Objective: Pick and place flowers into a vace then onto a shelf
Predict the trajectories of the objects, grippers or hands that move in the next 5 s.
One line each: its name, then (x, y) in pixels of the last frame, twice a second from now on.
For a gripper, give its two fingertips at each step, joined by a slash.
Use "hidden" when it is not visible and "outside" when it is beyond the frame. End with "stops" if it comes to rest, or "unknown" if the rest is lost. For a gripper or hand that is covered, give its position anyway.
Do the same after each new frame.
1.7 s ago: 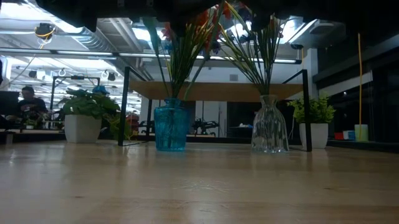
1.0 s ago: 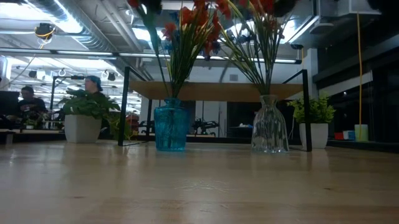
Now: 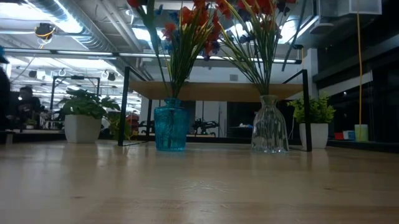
long-stemmed red flower with green leaves: (299, 20) (289, 27) (285, 31) (284, 34) (283, 40) (282, 44) (281, 48) (280, 51) (280, 53) (280, 55) (279, 57)
robot's left gripper: outside outside outside outside outside outside outside outside outside outside (128, 10)/(126, 5)
robot's right gripper: outside outside (289, 1)/(289, 1) (289, 3)/(289, 3) (287, 15)/(287, 15) (282, 35)/(282, 35) (280, 44)/(280, 44) (282, 34)/(283, 40) (294, 25)/(294, 33) (313, 20)/(307, 28) (322, 24)/(314, 32)

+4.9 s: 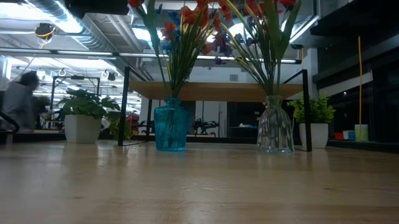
long-stemmed red flower with green leaves: (279, 57) (279, 57) (279, 57) (279, 57) (279, 57) (278, 57) (277, 56) (276, 54) (280, 44) (286, 29) (291, 14)
clear ribbed glass vase: (275, 126) (275, 126) (275, 126) (275, 126) (275, 126) (274, 126) (273, 125) (273, 123) (277, 112) (282, 95) (287, 76)
robot's left gripper: (128, 10)/(126, 5) (129, 12)/(128, 7) (129, 12)/(128, 7) (129, 12)/(128, 7) (131, 21)/(130, 17) stops
robot's right gripper: (322, 23)/(314, 31) (324, 50)/(316, 56) (312, 82)/(309, 85) (299, 95)/(299, 97) (285, 100)/(288, 103) (269, 107)/(273, 108) (265, 106)/(268, 107) (266, 105)/(268, 106) (269, 93)/(271, 94) (277, 75)/(280, 78) (286, 50)/(287, 55)

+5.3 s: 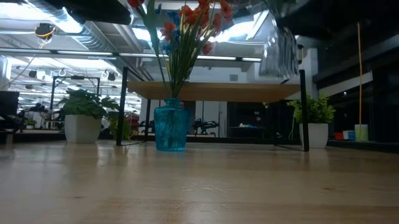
long-stemmed red flower with green leaves: (282, 3) hidden (265, 10) (263, 15) (261, 21) (259, 26) stops
clear ribbed glass vase: (279, 51) (267, 37) (265, 52) (263, 59) (261, 65) (259, 70) stops
robot's right gripper: (279, 24)/(279, 29) (267, 13)/(268, 18) (263, 33)/(264, 37) (258, 47)/(260, 50) (255, 53)/(258, 56) (255, 53)/(258, 57) (255, 56)/(258, 59) (254, 56)/(260, 62) (255, 56)/(261, 62) (258, 53)/(264, 58) (276, 34)/(278, 43)

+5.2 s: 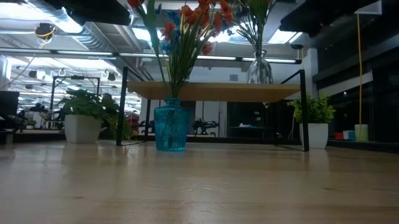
blue glass vase: (171, 126) (171, 126) (171, 126) (171, 126) (173, 126) (174, 126) (174, 126) (174, 126) (172, 124) (166, 93) (158, 48)
robot's left gripper: (130, 21)/(129, 17) (130, 25)/(128, 15) (139, 38)/(140, 29) (156, 81)/(165, 80) (169, 98)/(180, 98) (174, 103)/(187, 104) (174, 101)/(187, 102) (175, 104)/(184, 105) (176, 102)/(183, 102) (177, 75)/(181, 72) (162, 26)/(166, 19)
robot's right gripper: (282, 22)/(280, 29) (284, 30)/(283, 30) (271, 37)/(271, 37) (284, 41)/(283, 41) (286, 51)/(286, 51) stops

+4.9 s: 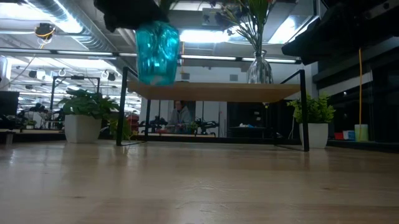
blue glass vase: (157, 49) (162, 45) (173, 57) (178, 60) (176, 65) (176, 67) stops
robot's left gripper: (164, 32)/(168, 26) (164, 29)/(170, 24) (175, 40)/(181, 38) (179, 43)/(184, 41) (177, 50)/(182, 49) (178, 52)/(183, 51) (177, 55)/(182, 55) (175, 57)/(181, 56) (174, 56)/(182, 55) (160, 40)/(166, 38) (141, 17)/(141, 16)
robot's right gripper: (287, 52)/(286, 53) (287, 53)/(287, 53) (287, 53)/(287, 53) (287, 53)/(287, 54) (286, 54)/(286, 54) (274, 60)/(274, 61) (272, 61)/(271, 62) (272, 61)/(271, 62) (272, 61)/(271, 62) (271, 60)/(271, 60) (278, 16)/(278, 16)

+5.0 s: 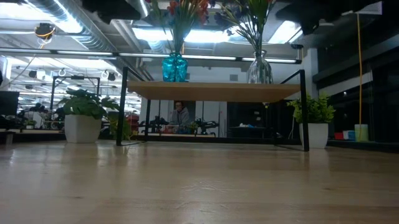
robot's left gripper: (141, 17)/(141, 16) (114, 28)/(114, 28) (113, 43)/(113, 43) (109, 42)/(109, 42) (112, 51)/(112, 51) (112, 66)/(112, 66) stops
robot's right gripper: (278, 16)/(278, 16) (305, 30)/(305, 30) (314, 36)/(314, 36) (327, 40)/(327, 40) (334, 32)/(333, 32) stops

